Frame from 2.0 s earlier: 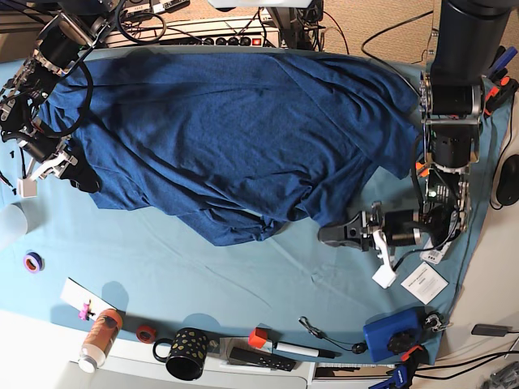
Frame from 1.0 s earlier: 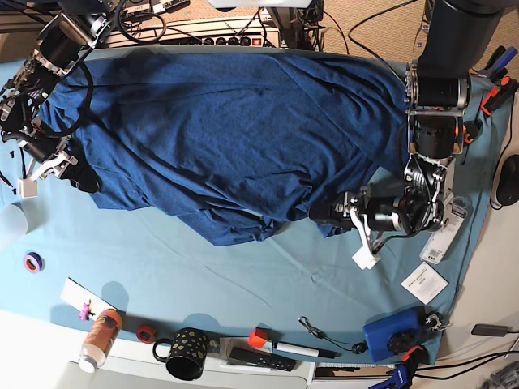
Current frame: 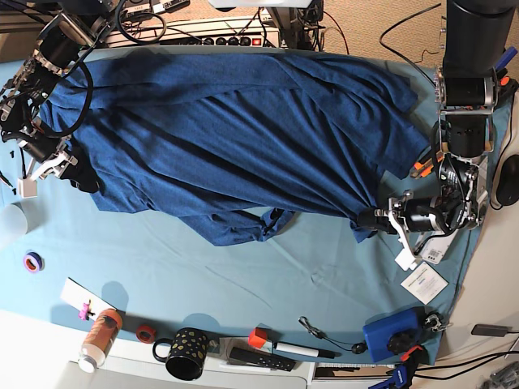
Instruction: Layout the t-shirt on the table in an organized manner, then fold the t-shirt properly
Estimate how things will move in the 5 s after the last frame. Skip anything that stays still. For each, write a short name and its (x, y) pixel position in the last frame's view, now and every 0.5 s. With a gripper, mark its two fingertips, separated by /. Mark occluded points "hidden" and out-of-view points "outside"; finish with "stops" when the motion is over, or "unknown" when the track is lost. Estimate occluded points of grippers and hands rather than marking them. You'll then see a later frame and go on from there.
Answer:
robot's left gripper: (363, 229)/(362, 229) (353, 230)/(353, 230) (328, 230)/(327, 230) (327, 229)/(326, 229) (327, 229)/(326, 229) (327, 229)/(326, 229) (327, 229)/(326, 229) (335, 243)/(335, 243) (360, 253)/(359, 253) (363, 250)/(362, 250) (359, 252)/(358, 252)
robot's right gripper: (101, 183)/(94, 181) (92, 191)/(85, 188) (85, 193)/(70, 188) (111, 211)/(101, 202) (141, 202)/(126, 199) (99, 184)/(98, 184) (81, 196)/(80, 196) (72, 208)/(71, 208) (74, 207)/(73, 207) (65, 201)/(64, 200) (70, 201)/(69, 201)

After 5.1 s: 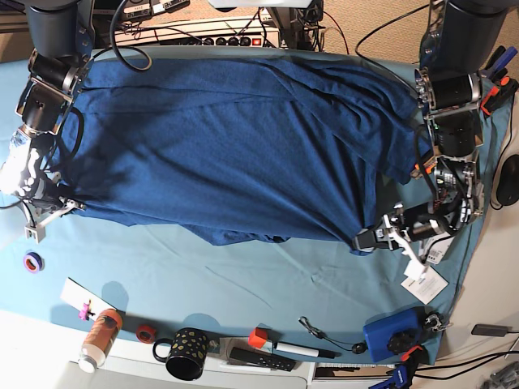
dark blue t-shirt: (234, 145) (235, 143) (234, 136) (233, 132) (232, 129) stops
orange and black utility knife: (439, 156) (439, 156) (440, 151) (440, 147) (440, 144) (440, 142) (440, 140) (440, 138) (440, 138) (440, 138) (445, 143)
robot's left gripper: (363, 252)/(362, 253) (371, 243)/(370, 243) (382, 215)/(381, 215) (382, 215)/(382, 215) (382, 188)/(381, 188) (378, 173)/(378, 172) (378, 173)/(378, 172) (381, 174)/(375, 172) (400, 205)/(400, 205) (429, 166)/(428, 165) (426, 145)/(426, 145)
robot's right gripper: (75, 204)/(74, 203) (72, 200)/(71, 200) (75, 166)/(74, 167) (64, 156)/(63, 156) (68, 142)/(67, 142) (76, 133)/(75, 132) (77, 131)/(76, 131) (84, 131)/(70, 129) stops

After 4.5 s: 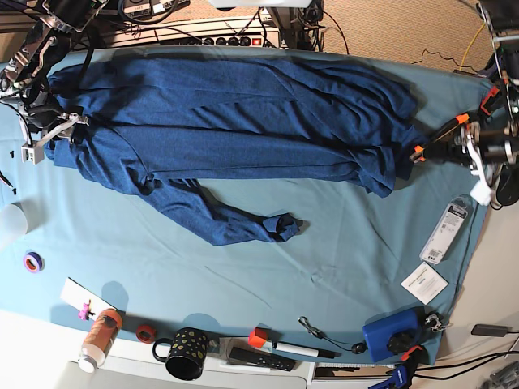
orange and black utility knife: (440, 138) (445, 143) (461, 159) (470, 171) stops
robot's left gripper: (429, 166)/(428, 165) (426, 145)/(426, 145) (446, 165)/(446, 165) (444, 195)/(443, 195) (382, 203)/(382, 203) (358, 179)/(357, 179) (395, 188)/(395, 188) (402, 214)/(402, 214) (451, 242)/(445, 240) (460, 244)/(453, 241) (465, 245)/(456, 243)
robot's right gripper: (85, 133)/(68, 131) (85, 133)/(68, 131) (85, 134)/(68, 131) (85, 135)/(68, 132) (86, 139)/(69, 136) (86, 138)/(69, 136) (84, 138)/(68, 135) (82, 144)/(66, 140) (75, 152)/(55, 147) (98, 213)/(78, 209) (167, 223)/(148, 222)

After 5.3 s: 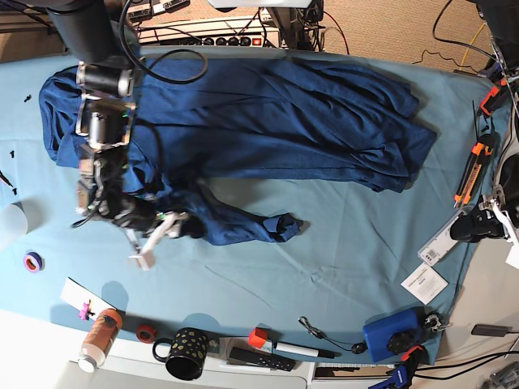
robot's left gripper: (465, 245)/(456, 243) (465, 246)/(457, 243) (466, 245)/(457, 243) (466, 245)/(457, 243) (466, 245)/(457, 242) (445, 243)/(437, 241) (427, 227)/(419, 225) (399, 219)/(392, 215) (288, 161)/(282, 147) (265, 161)/(257, 146) (274, 168)/(265, 153)
robot's right gripper: (206, 217)/(189, 218) (209, 211)/(208, 211) (216, 208)/(215, 209) (228, 116)/(227, 117) (242, 120)/(241, 121) (277, 129)/(276, 130) (296, 124)/(288, 132) (281, 133)/(259, 149) (157, 112)/(133, 116) (141, 92)/(118, 95) (143, 93)/(121, 96)

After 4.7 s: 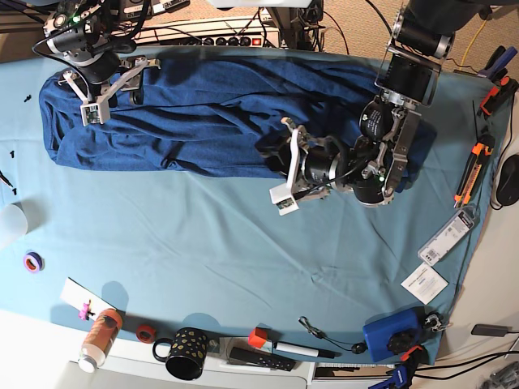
robot's left gripper: (266, 166)/(258, 151) (276, 167)/(269, 154) (277, 164)/(276, 163) (336, 179)/(335, 178) (379, 177)/(378, 176) (398, 168)/(398, 167) (392, 142)/(392, 140) (426, 176)/(409, 154) (454, 171)/(441, 165) (434, 152)/(422, 150) (400, 156)/(390, 155)
robot's right gripper: (143, 93)/(121, 96) (144, 93)/(121, 96) (144, 93)/(121, 96) (148, 99)/(125, 102) (147, 99)/(125, 102) (147, 102)/(125, 105) (144, 117)/(122, 120) (144, 116)/(122, 119) (144, 115)/(122, 118) (143, 116)/(121, 119) (130, 119)/(108, 121)

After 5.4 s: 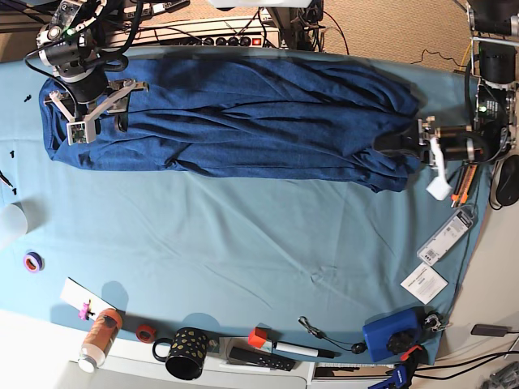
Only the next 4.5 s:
dark blue t-shirt: (232, 120) (232, 120) (232, 120) (231, 119) (229, 119) (226, 118) (213, 118) (195, 117) (181, 117) (171, 117)
robot's left gripper: (384, 149)/(374, 146) (376, 141)/(370, 138) (374, 139)/(367, 134) (372, 136)/(367, 132) (367, 131)/(365, 129) (365, 133)/(363, 131) (306, 143)/(304, 140) (267, 145)/(265, 142) (233, 132)/(232, 129) (189, 134)/(187, 130)
robot's right gripper: (128, 120)/(105, 123) (128, 121)/(105, 123) (128, 121)/(105, 124) (128, 121)/(105, 124) (127, 122)/(104, 124) (125, 123)/(102, 124) (92, 134)/(69, 131) (80, 119)/(60, 116) (90, 171)/(70, 167) (87, 178)/(66, 174)

